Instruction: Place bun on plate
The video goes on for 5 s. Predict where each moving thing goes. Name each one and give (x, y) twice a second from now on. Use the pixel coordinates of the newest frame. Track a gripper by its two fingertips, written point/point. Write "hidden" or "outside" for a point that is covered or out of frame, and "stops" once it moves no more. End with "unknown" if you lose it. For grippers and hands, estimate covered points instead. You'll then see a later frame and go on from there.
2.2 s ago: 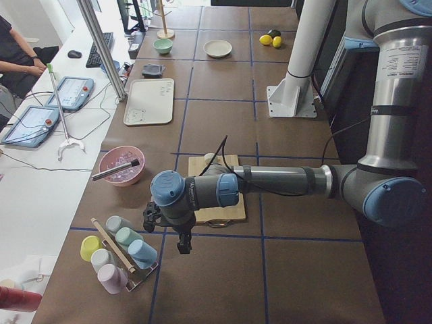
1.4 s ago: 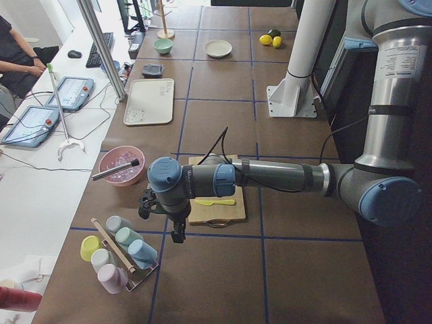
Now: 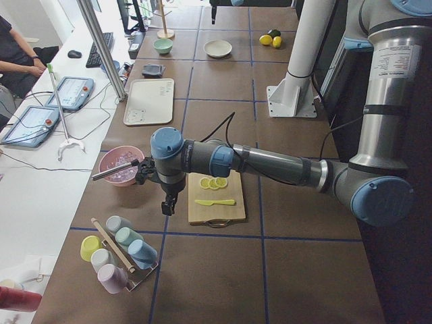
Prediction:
cream round plate: (218, 49) (218, 49) (218, 49) (218, 49) (218, 49) (218, 49) (216, 46) (214, 44) (212, 44) (211, 61) (209, 79)
left gripper: (167, 215)/(170, 211) (167, 215)/(170, 211) (167, 215)/(170, 210) (167, 214)/(170, 210) (167, 214)/(170, 209) (166, 213)/(169, 209) (167, 212)/(170, 207) (167, 210)/(170, 205) (167, 208)/(171, 204) stops
right gripper: (213, 24)/(213, 22) (216, 31)/(216, 29) (216, 36)/(217, 33) (217, 40)/(218, 38) (217, 45)/(218, 42) (218, 45)/(219, 43) (216, 41)/(217, 39) (215, 38)/(215, 36) (213, 37)/(214, 35) (213, 53)/(213, 51) (212, 70)/(213, 67)

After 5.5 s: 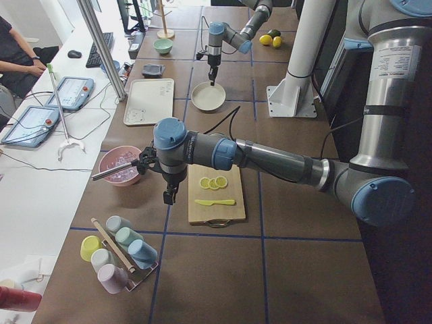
small white bun: hidden hidden hidden (211, 159) (211, 159) (211, 159) (211, 159) (210, 158) (210, 157) (207, 142) (202, 118)
left gripper: (168, 205)/(171, 200) (177, 191)/(180, 186) (190, 172)/(191, 168) (202, 153)/(203, 149) (207, 157)/(208, 152) (211, 164)/(213, 158) (213, 164)/(214, 159) (213, 163)/(215, 158) (213, 162)/(215, 157) (210, 147)/(212, 142) (205, 122)/(207, 118)
right gripper: (212, 86)/(213, 83) (208, 80)/(209, 77) (203, 71)/(204, 68) (198, 62)/(199, 59) (195, 45)/(196, 43) (193, 27)/(194, 25) (192, 25)/(193, 23) (192, 25)/(193, 23) (192, 25)/(193, 23) (192, 21)/(193, 19) (193, 14)/(193, 12)

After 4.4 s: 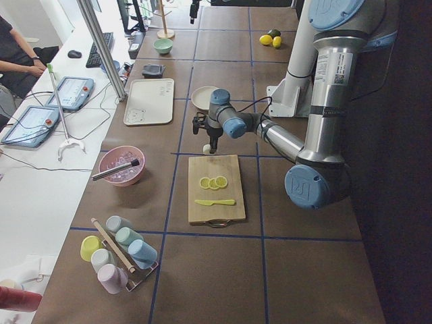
small white bun: (209, 149) (203, 125) (204, 110) (208, 101) (211, 93) (210, 95) stops
left gripper: (212, 154)/(213, 149) (207, 129)/(208, 125) (207, 113)/(208, 109) (210, 104)/(212, 100) (213, 95)/(215, 92) (212, 98)/(214, 94) (210, 100)/(212, 96) (202, 106)/(202, 102) (193, 112)/(193, 108) (187, 138)/(188, 134) (183, 181)/(185, 176)

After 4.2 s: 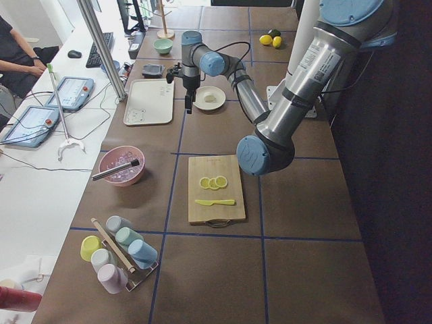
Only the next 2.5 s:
left gripper: (189, 114)/(189, 110) (185, 157)/(186, 152) (181, 199)/(184, 195) (179, 236)/(182, 231) (183, 243)/(185, 238) (187, 250)/(189, 245)

